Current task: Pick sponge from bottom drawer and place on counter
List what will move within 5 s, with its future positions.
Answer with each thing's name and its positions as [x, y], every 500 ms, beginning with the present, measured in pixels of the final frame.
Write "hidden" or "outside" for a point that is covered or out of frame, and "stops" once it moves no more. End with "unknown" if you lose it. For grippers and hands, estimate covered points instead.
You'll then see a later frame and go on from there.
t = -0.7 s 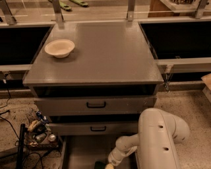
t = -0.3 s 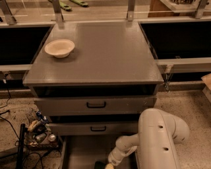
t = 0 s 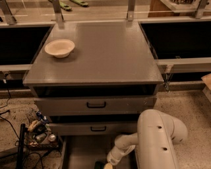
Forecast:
yellow and green sponge: [100, 166] [100, 166] [100, 166] [99, 167] [99, 167] [99, 167] [99, 167] [102, 162] [103, 161] [102, 162] [101, 164]

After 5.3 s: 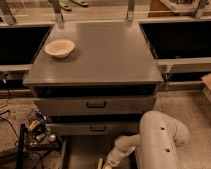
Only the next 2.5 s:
yellow and green sponge: [101, 164] [102, 164] [108, 165] stops

